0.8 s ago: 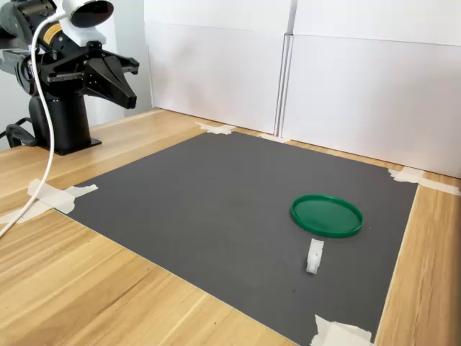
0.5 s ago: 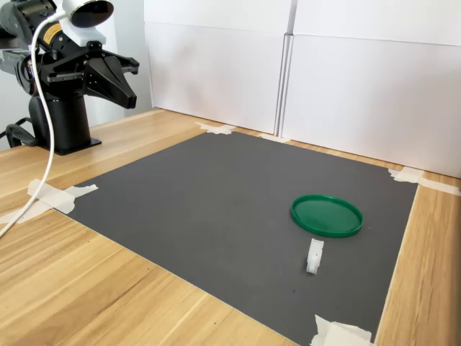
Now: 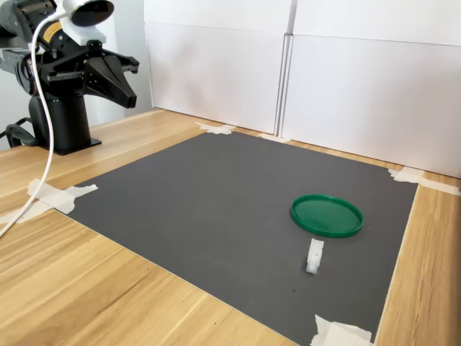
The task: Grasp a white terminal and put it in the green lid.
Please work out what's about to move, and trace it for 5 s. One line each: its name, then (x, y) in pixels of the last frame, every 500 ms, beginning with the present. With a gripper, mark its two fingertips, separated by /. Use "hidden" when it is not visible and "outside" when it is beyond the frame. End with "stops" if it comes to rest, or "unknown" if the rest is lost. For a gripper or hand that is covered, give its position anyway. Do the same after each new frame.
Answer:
gripper: (133, 107)/(133, 107) (143, 73)/(143, 73) (178, 98)/(178, 98) (231, 104)/(231, 104) (275, 87)/(275, 87) (285, 94)/(285, 94) (283, 115)/(286, 118) (282, 113)/(291, 126) (295, 117)/(320, 138) (299, 191)/(319, 225) (305, 214)/(326, 254)

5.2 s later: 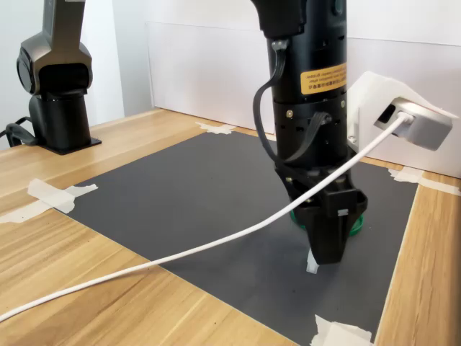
white terminal: (315, 256) (315, 256) (315, 256) (314, 257) (316, 206) (329, 148) (325, 173) (317, 194) (315, 203) stops
gripper: (306, 219)/(326, 261) (307, 234)/(326, 277) (309, 240)/(325, 278) (311, 249)/(321, 272) (310, 211)/(319, 229) (325, 143)/(342, 152) (321, 176)/(337, 187) (312, 190)/(327, 203) (306, 189)/(332, 210) (375, 73)/(392, 72) outside

